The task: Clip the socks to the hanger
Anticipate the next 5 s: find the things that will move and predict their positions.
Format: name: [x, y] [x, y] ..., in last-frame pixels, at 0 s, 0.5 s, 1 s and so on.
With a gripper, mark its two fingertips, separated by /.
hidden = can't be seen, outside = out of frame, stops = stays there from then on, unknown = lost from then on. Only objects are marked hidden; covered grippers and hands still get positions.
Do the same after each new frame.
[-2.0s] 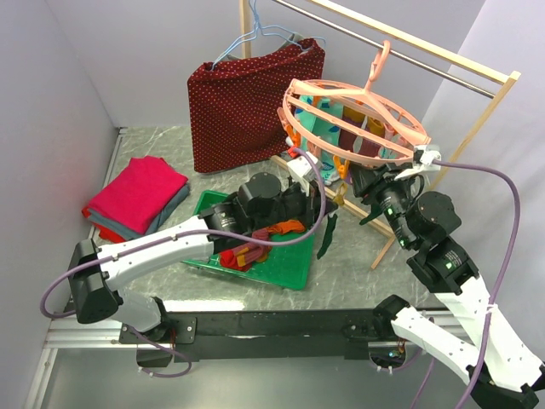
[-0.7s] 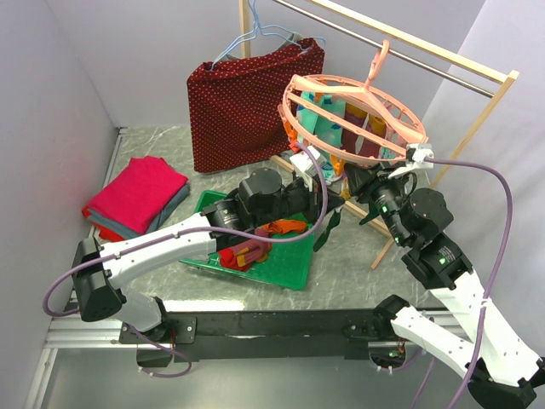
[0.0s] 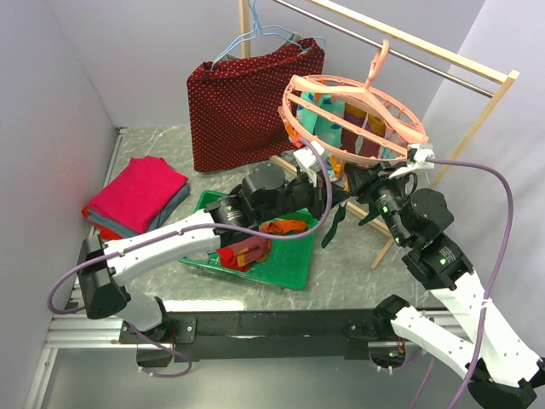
dark green sock: [339, 214] [349, 205] [355, 203] [362, 200] [357, 206] [356, 201] [362, 202] stops
robot's left gripper: [348, 193]/[348, 193] [343, 188]/[355, 201] [310, 193]/[333, 213] [236, 191]/[262, 195] [225, 201]/[252, 205] [227, 201]/[253, 204] [255, 193]/[277, 203] [311, 176]/[324, 196] [337, 167]/[346, 187] [346, 163]/[353, 178] [354, 171]/[357, 179]
robot's right gripper: [347, 163]/[356, 164] [347, 169]/[368, 169] [364, 181]/[390, 174] [326, 185]/[354, 175] [337, 174]/[368, 169] [332, 167]/[365, 163] [340, 167]/[372, 164] [348, 176]/[377, 172] [344, 177]/[372, 171] stops

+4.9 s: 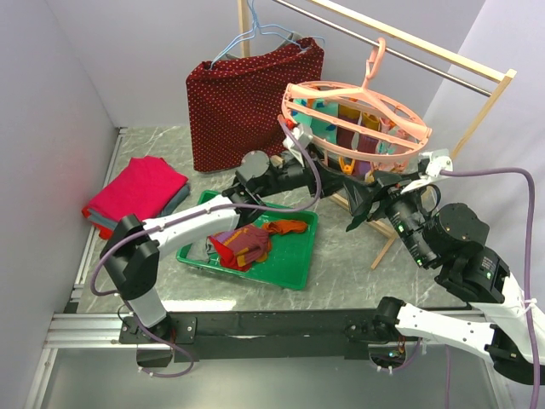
dark green sock: [362, 202] [370, 202] [375, 205] stops
robot's left gripper: [353, 171]/[356, 178] [360, 178]/[362, 182] [364, 178]/[366, 182] [366, 177]/[368, 181] [365, 175]/[368, 180] [352, 177]/[366, 200] [296, 191]/[319, 215] [221, 205]/[250, 206] [206, 215]/[221, 209] [199, 224]/[212, 216] [199, 224]/[211, 218]
robot's right gripper: [343, 177]/[372, 171] [344, 173]/[374, 168] [348, 172]/[377, 170] [352, 165]/[377, 164] [353, 162]/[371, 161] [355, 162]/[367, 162] stops

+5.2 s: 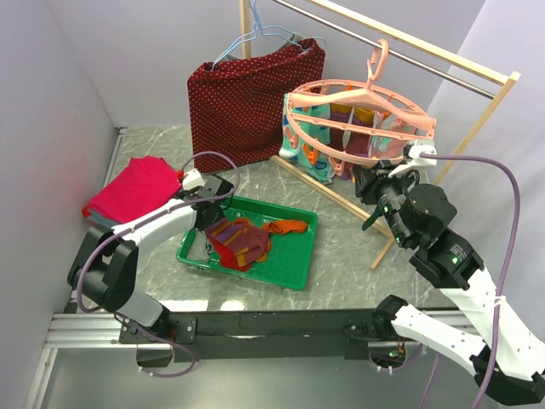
purple and maroon striped sock: [243, 241] [243, 241] [243, 241] [243, 240] [246, 235] [262, 224] [303, 216] [321, 210] [326, 205] [329, 205] [338, 208]
robot's left gripper: [200, 223]/[212, 216] [202, 222]/[214, 216] [202, 224]/[214, 219] [210, 222]/[215, 221] [229, 202]/[229, 202] [268, 187]/[268, 188] [311, 194]/[311, 194] [329, 187]/[329, 188] [334, 183]/[334, 183] [337, 180]/[337, 181] [340, 177]/[340, 178]
robot's right gripper: [357, 165]/[366, 165] [358, 165]/[367, 165] [360, 165]/[369, 165] [360, 165]/[369, 165] [360, 165]/[369, 165] [354, 166]/[363, 165] [346, 165]/[354, 163] stops

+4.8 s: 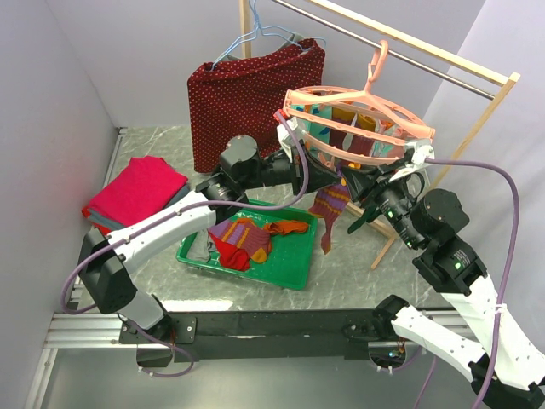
dark green sock: [370, 207] [376, 205] [380, 200] [381, 205] [380, 205] [379, 206] [380, 204] [378, 204] [392, 203] [387, 198] [391, 201]
purple and maroon striped sock: [331, 204] [348, 215] [355, 215] [352, 206] [358, 212] [355, 215] [357, 209] [359, 202] [377, 216] [367, 210] [370, 214]
robot's left gripper: [340, 178]/[340, 178] [339, 173]/[342, 182] [320, 165]/[332, 190] [320, 169]/[334, 192] [332, 167]/[345, 189] [343, 163]/[352, 184] [348, 170]/[350, 175] [351, 172]/[353, 176] [356, 175]/[360, 179] stops
robot's right gripper: [342, 167]/[350, 165] [343, 169]/[356, 165] [356, 169]/[376, 166] [365, 168]/[388, 168] [366, 170]/[389, 169] [367, 171]/[390, 170] [367, 172]/[390, 171] [368, 182]/[390, 177] [355, 179]/[375, 175] [358, 168]/[373, 166] [364, 164]/[368, 164]

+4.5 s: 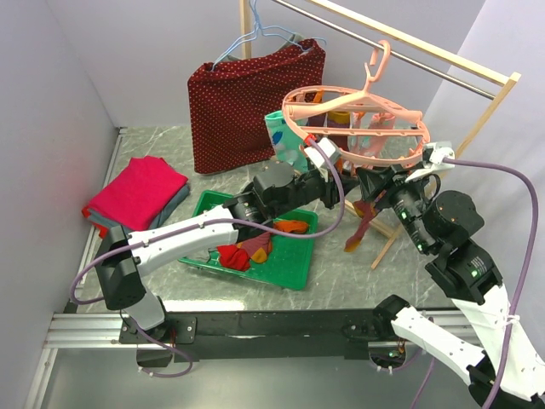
pink round clip hanger: [356, 123] [362, 125] [369, 127] [373, 128] [376, 128] [379, 129] [377, 129] [374, 125] [371, 122] stops
dark green sock: [387, 198] [391, 201] [394, 205] [397, 207] [398, 207] [400, 207] [398, 209] [399, 203] [396, 198] hidden [392, 204]
purple and maroon striped sock: [367, 210] [370, 214] [374, 218] [377, 221] [380, 222] [383, 223] [376, 219] [381, 212] [378, 208] [383, 207] [377, 211]
robot's left gripper: [356, 176]/[360, 180] [356, 179]/[359, 182] [333, 189]/[349, 217] [355, 196]/[361, 226] [356, 182]/[366, 209] [359, 169]/[368, 191] [367, 174]/[369, 181] stops

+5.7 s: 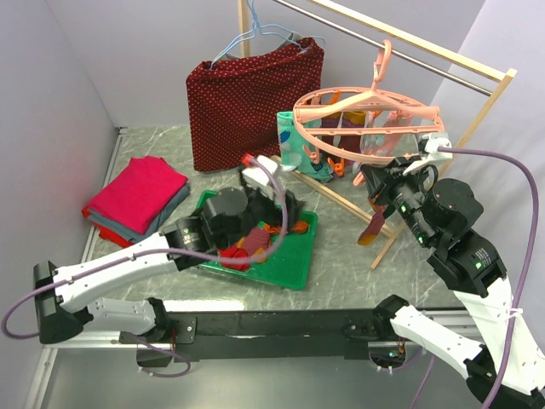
purple and maroon striped sock: [244, 239] [244, 239] [244, 239] [246, 239] [247, 238] [250, 230] [249, 173] [309, 228] [328, 219] [335, 222] [341, 212]
robot's left gripper: [277, 184]/[306, 201] [205, 217]/[231, 206] [210, 232]/[228, 222] [212, 234]/[224, 226] [218, 226]/[218, 226] [228, 203]/[228, 203] [253, 151]/[253, 151] [309, 193]/[309, 193] [336, 196]/[336, 196] [346, 188]/[346, 188] [348, 184]/[348, 184]

